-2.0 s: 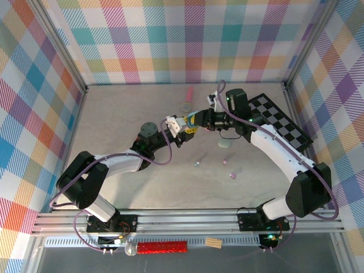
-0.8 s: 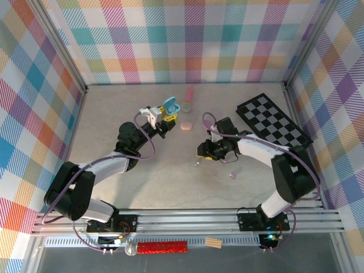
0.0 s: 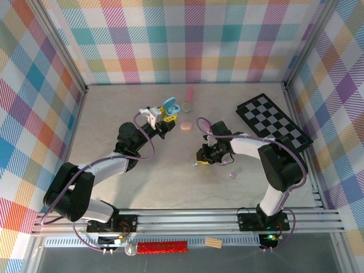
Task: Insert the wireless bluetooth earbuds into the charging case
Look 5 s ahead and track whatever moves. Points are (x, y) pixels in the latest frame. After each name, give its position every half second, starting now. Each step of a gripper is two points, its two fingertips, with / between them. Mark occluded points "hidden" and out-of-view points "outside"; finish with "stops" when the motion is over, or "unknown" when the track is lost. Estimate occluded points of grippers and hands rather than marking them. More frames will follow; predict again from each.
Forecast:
blue charging case: (171, 106) (171, 107) (171, 108) (170, 109) (168, 110) (162, 108) (156, 107) stops
blue earbud: (195, 164) (193, 166) (191, 165) (191, 165) (191, 166) (191, 166) (192, 166) (192, 172) (192, 173) stops
robot's left gripper: (171, 109)/(176, 114) (171, 110)/(176, 115) (171, 111)/(176, 115) (170, 112)/(175, 117) (170, 112)/(175, 117) (169, 112)/(174, 117) (156, 110)/(162, 114) stops
robot's right gripper: (196, 161)/(199, 162) (193, 166)/(196, 166) (192, 163)/(196, 164) (189, 162)/(192, 162) (192, 165)/(195, 166) (191, 163)/(197, 164) (185, 161)/(193, 161) (184, 170)/(192, 171) (185, 165)/(193, 165) (186, 169)/(192, 170) (187, 172)/(191, 173)

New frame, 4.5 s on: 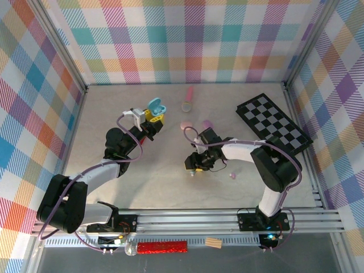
blue charging case: (157, 107) (157, 107) (157, 107) (164, 111) (176, 118) (184, 127) (189, 132) (189, 132) (189, 131) stops
blue earbud: (192, 173) (191, 175) (190, 176) hidden hidden hidden (192, 135) (191, 136) (190, 135) hidden hidden
robot's left gripper: (157, 110)/(162, 114) (157, 110)/(162, 114) (157, 110)/(163, 114) (159, 112)/(164, 116) (175, 121)/(179, 127) (188, 131)/(189, 138) (189, 135)/(191, 142) (190, 135)/(191, 142) (190, 133)/(191, 140) (190, 133)/(191, 140) (189, 128)/(191, 135)
robot's right gripper: (186, 169)/(192, 170) (187, 172)/(191, 173) (187, 173)/(191, 174) (195, 167)/(198, 167) (200, 139)/(202, 138) (195, 131)/(197, 130) (194, 134)/(196, 132) (194, 135)/(195, 133) (194, 132)/(203, 124) (187, 129)/(194, 123) (192, 130)/(201, 126)

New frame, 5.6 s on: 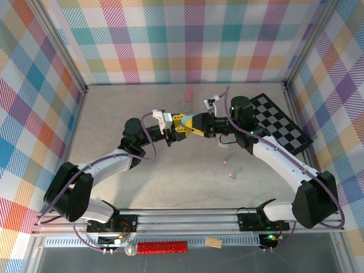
blue charging case: (187, 122) (187, 125) (189, 140) (189, 154) (183, 159) stops
robot's left gripper: (189, 120)/(192, 127) (189, 123)/(192, 131) (180, 123)/(189, 143) (176, 129)/(185, 147) (174, 128)/(184, 146) (156, 122)/(170, 129) (150, 125)/(166, 129) (151, 124)/(167, 128) (152, 123)/(168, 127) (154, 123)/(169, 129) (158, 116)/(173, 127)
robot's right gripper: (187, 124)/(189, 128) (186, 124)/(188, 126) (194, 128)/(196, 130) (185, 156)/(189, 158) (180, 154)/(191, 157) (195, 122)/(210, 120) (199, 127)/(211, 122) (202, 128)/(212, 124) (205, 130)/(213, 127) (207, 133)/(214, 130) (208, 130)/(214, 126)

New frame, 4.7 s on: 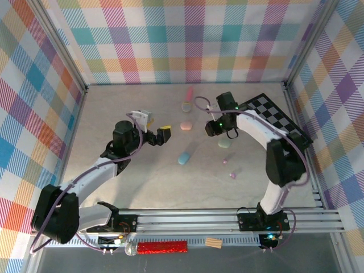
purple charging case: (209, 125) (209, 126) (199, 133) (189, 141) (187, 143) (187, 143) (187, 142) (189, 143) (190, 142) (191, 139) (192, 135)
robot's left gripper: (153, 120)/(169, 127) (167, 118)/(177, 133) (185, 132)/(187, 150) (188, 139)/(187, 152) (189, 141)/(188, 151) (188, 142)/(187, 152) (188, 143)/(188, 150) (188, 143)/(188, 150) (189, 144)/(188, 150) (190, 140)/(189, 147) (191, 138)/(190, 146)
robot's right gripper: (208, 132)/(214, 129) (208, 133)/(213, 128) (193, 143)/(195, 136) (190, 151)/(191, 144) (191, 151)/(192, 144) (191, 150)/(192, 144) (191, 150)/(192, 144) (193, 146)/(198, 134) (196, 138)/(202, 127) (196, 139)/(200, 129) (197, 134)/(197, 133)

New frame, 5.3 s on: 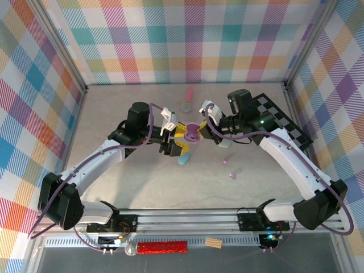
purple charging case: (192, 133) (192, 132) (191, 132) (191, 132) (191, 133) (192, 131) (192, 125) (190, 120) stops
robot's left gripper: (191, 135)/(190, 148) (191, 135)/(191, 146) (191, 134)/(191, 143) (191, 134)/(191, 143) (192, 134)/(192, 143) (192, 135)/(192, 142) (191, 132)/(192, 137) (190, 125)/(192, 131) stops
robot's right gripper: (198, 131)/(198, 130) (197, 130)/(198, 129) (196, 131)/(196, 130) (195, 131)/(196, 130) (196, 131)/(196, 130) (195, 133)/(198, 125) (208, 131)/(217, 118) (227, 134)/(240, 136) (225, 165)/(238, 173) (220, 169)/(232, 177) (214, 170)/(225, 178)

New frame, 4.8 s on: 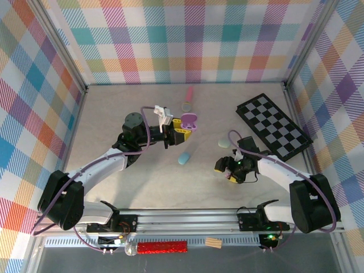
purple charging case: (189, 122) (189, 122) (188, 122) (187, 121) (184, 122) (180, 122) (177, 122) (177, 123) (173, 122) (150, 117) (150, 117)
purple earbud: (228, 176) (229, 176) (228, 176) (227, 177) (224, 178) (221, 179) (219, 179) (214, 180) hidden hidden hidden
robot's left gripper: (189, 126)/(191, 132) (189, 127)/(191, 133) (189, 126)/(191, 132) (188, 126)/(190, 132) (187, 127)/(189, 133) (183, 127)/(185, 132) (177, 125)/(180, 131) (176, 127)/(179, 133) (173, 126)/(176, 131) (151, 121)/(156, 124) (150, 121)/(155, 125)
robot's right gripper: (216, 170)/(227, 178) (216, 170)/(228, 177) (218, 163)/(232, 168) (216, 171)/(229, 175) (211, 176)/(224, 181) (214, 175)/(228, 179) (208, 174)/(222, 178) (203, 179)/(216, 182) (204, 182)/(218, 183) (208, 178)/(219, 173) (211, 180)/(217, 176)

